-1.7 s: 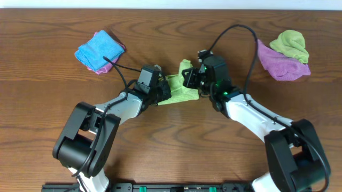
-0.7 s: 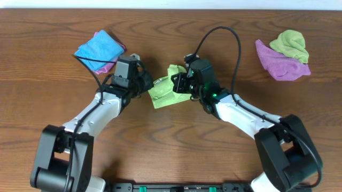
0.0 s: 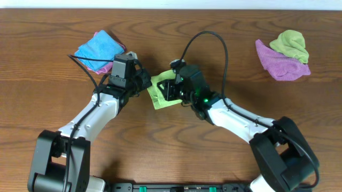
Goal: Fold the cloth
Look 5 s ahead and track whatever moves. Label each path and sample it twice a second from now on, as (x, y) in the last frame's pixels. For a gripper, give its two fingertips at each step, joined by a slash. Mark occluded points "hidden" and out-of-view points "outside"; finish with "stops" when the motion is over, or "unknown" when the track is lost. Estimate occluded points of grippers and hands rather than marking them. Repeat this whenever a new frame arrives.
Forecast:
light green folded cloth: (169, 89) (170, 89) (171, 89) (171, 89) (171, 89) (172, 88) (172, 88) (173, 88) (174, 79) (150, 39) (115, 26)
robot's left gripper: (150, 76)/(150, 76) (144, 75)/(145, 75) (138, 83)/(156, 74) (144, 93)/(160, 83) (146, 105)/(161, 92) (151, 108)/(165, 95) (156, 105)/(169, 91) (161, 103)/(169, 94) (167, 85)/(168, 85) (144, 30)/(144, 29) (100, 12)/(100, 12)
robot's right gripper: (156, 85)/(161, 85) (157, 84)/(164, 83) (176, 78)/(196, 76) (205, 99)/(229, 97) (226, 120)/(252, 117) (228, 134)/(254, 131) stops

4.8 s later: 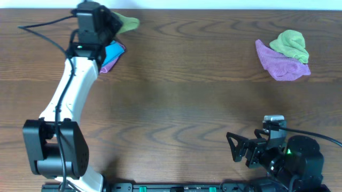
light green folded cloth: (118, 24) (111, 30) (105, 36) (101, 40) (100, 42) (99, 44) stops
robot's left gripper: (115, 17)/(115, 17) (98, 15)/(99, 15) (101, 29)/(102, 29) (97, 47)/(98, 46) (86, 59)/(95, 51) (84, 65)/(97, 54) (85, 50)/(89, 46) (89, 39)/(89, 38) (94, 48)/(94, 47) (94, 51)/(95, 50) (74, 39)/(94, 25)

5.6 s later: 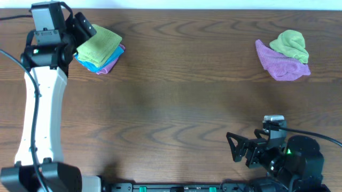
robot's left gripper: (65, 40)/(87, 25) (53, 58)/(81, 43) (42, 88)/(77, 77) (61, 113)/(91, 105) (71, 129)/(98, 121) (77, 134)/(102, 127) (79, 138)/(105, 133) (84, 138)/(110, 137) stops

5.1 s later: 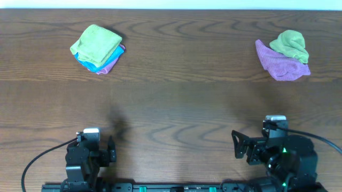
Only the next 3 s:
robot's right gripper: (233, 132)/(261, 130) (238, 134)/(266, 132) (239, 135)/(267, 135) (238, 137)/(265, 137) stops

